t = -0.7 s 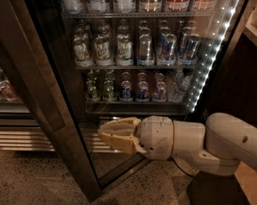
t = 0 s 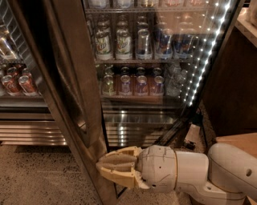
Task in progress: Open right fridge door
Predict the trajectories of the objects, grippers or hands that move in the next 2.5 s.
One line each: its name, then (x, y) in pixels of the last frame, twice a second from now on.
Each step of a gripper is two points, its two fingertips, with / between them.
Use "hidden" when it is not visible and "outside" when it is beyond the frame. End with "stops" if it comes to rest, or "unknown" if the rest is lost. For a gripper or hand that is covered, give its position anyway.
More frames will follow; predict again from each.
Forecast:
steel-framed glass fridge door: (128, 76) (144, 76) (160, 76) (183, 81) (206, 85) (221, 88)
robot gripper: (98, 163)/(97, 166) (97, 163)/(97, 166) (97, 163)/(96, 166) (102, 153)/(95, 177) (107, 143)/(93, 187) (110, 137)/(92, 194)

